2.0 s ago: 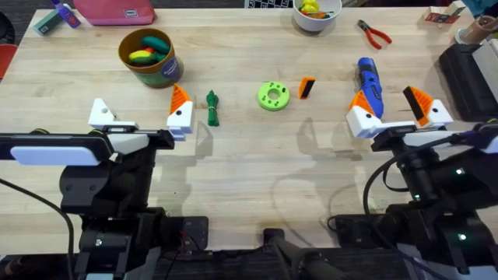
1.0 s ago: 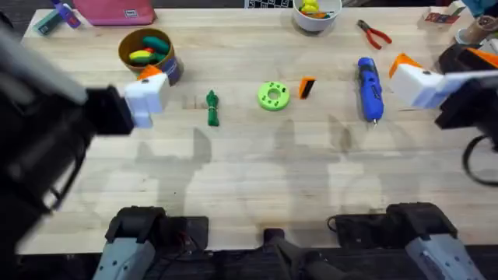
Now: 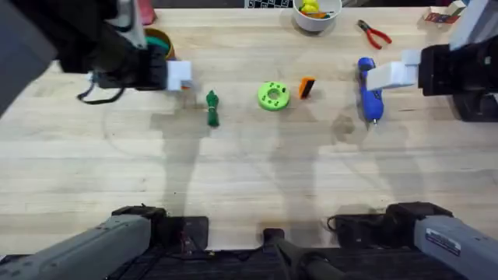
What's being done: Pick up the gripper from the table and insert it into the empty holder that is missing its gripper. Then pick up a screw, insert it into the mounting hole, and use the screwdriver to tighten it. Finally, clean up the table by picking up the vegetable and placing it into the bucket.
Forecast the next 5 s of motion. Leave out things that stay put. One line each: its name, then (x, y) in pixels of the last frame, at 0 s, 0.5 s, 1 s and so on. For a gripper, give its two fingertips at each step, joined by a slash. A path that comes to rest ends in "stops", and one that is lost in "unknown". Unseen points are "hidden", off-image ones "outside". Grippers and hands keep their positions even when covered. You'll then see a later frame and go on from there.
green toy asparagus bundle: (212, 108) (207, 109) (202, 110) stops
left gripper: (121, 81)/(186, 89) (154, 91)/(197, 101) (188, 102)/(208, 114) (178, 85)/(203, 91) (170, 68)/(200, 71) (163, 56)/(207, 66) (156, 44)/(215, 60) (146, 29)/(218, 44) (132, 8)/(215, 13) (120, 16)/(214, 18) (124, 45)/(220, 64)

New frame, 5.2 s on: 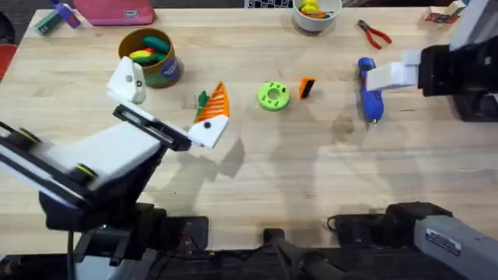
left gripper: (126, 57)/(222, 82) (140, 74)/(223, 93) (154, 92)/(223, 105) (190, 102)/(249, 144) (195, 104)/(251, 150) stops
right gripper: (376, 86)/(444, 83) (376, 86)/(444, 83) (376, 86)/(444, 83) (376, 86)/(444, 83) (376, 86)/(444, 83) (376, 86)/(444, 83) (376, 86)/(444, 83) (347, 96)/(405, 92) (307, 79)/(349, 78) (290, 81)/(328, 79) (291, 79)/(322, 76)

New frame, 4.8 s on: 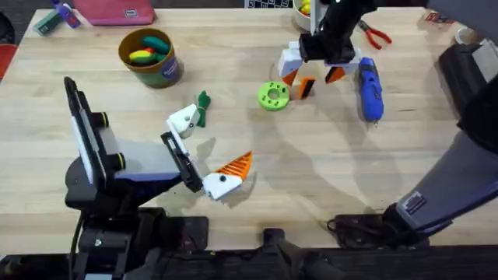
orange gripper finger with black pad: (307, 87) (302, 69) (297, 50) (292, 32) (263, 51) (243, 75) (236, 102) (223, 122) (214, 125) (208, 127) (205, 120)
right gripper: (290, 86)/(326, 82) (291, 69)/(317, 67) (292, 52)/(307, 52) (293, 36)/(298, 37) (270, 53)/(274, 57) (254, 76)/(258, 80) (247, 100)/(251, 105) (235, 117)/(240, 123) (227, 118)/(232, 124) (221, 119)/(226, 125) (217, 113)/(222, 119)

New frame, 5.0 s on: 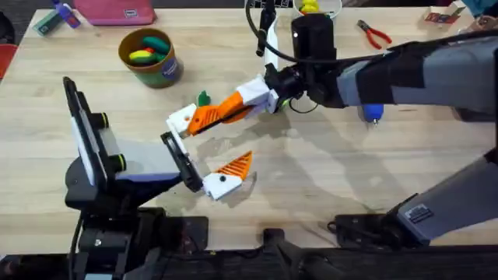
left gripper: (195, 104)/(251, 150) (195, 104)/(251, 150) (194, 104)/(251, 150) (192, 104)/(251, 149) (192, 103)/(251, 149) (192, 103)/(251, 149) (199, 105)/(251, 149) (225, 112)/(251, 150) stops
right gripper: (217, 113)/(222, 119) (212, 114)/(218, 120) (209, 112)/(215, 119) (207, 111)/(213, 118) (206, 110)/(212, 117) (206, 110)/(212, 117) (205, 110)/(212, 119) (209, 102)/(225, 119) (262, 77)/(290, 90) (283, 79)/(313, 79) (275, 89)/(298, 84)

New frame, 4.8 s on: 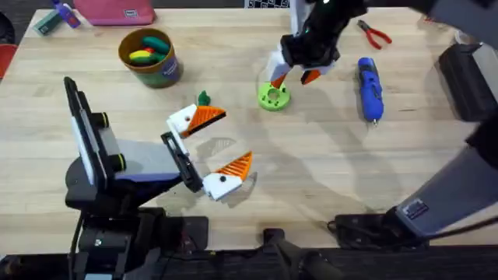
right gripper: (277, 89)/(302, 83) (273, 89)/(293, 86) (274, 91)/(291, 89) (275, 94)/(289, 91) (276, 94)/(289, 91) (276, 92)/(288, 90) (276, 89)/(288, 87) (277, 93)/(287, 91) (280, 93)/(286, 92) (282, 93)/(286, 93) (286, 87)/(289, 86)

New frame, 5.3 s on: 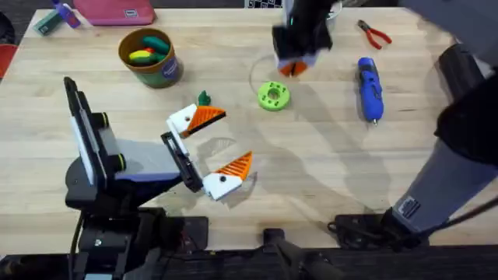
small black screw: (292, 75) (291, 52) hidden hidden hidden hidden hidden hidden hidden hidden hidden
right gripper: (290, 76)/(293, 76) (289, 54)/(293, 53) (260, 64)/(265, 64) (224, 92)/(228, 93) (199, 113)/(203, 114) (194, 119)/(198, 119) (191, 123)/(195, 124) (191, 122)/(195, 123) (190, 121)/(194, 122) (188, 121)/(192, 121) (186, 120)/(190, 121)

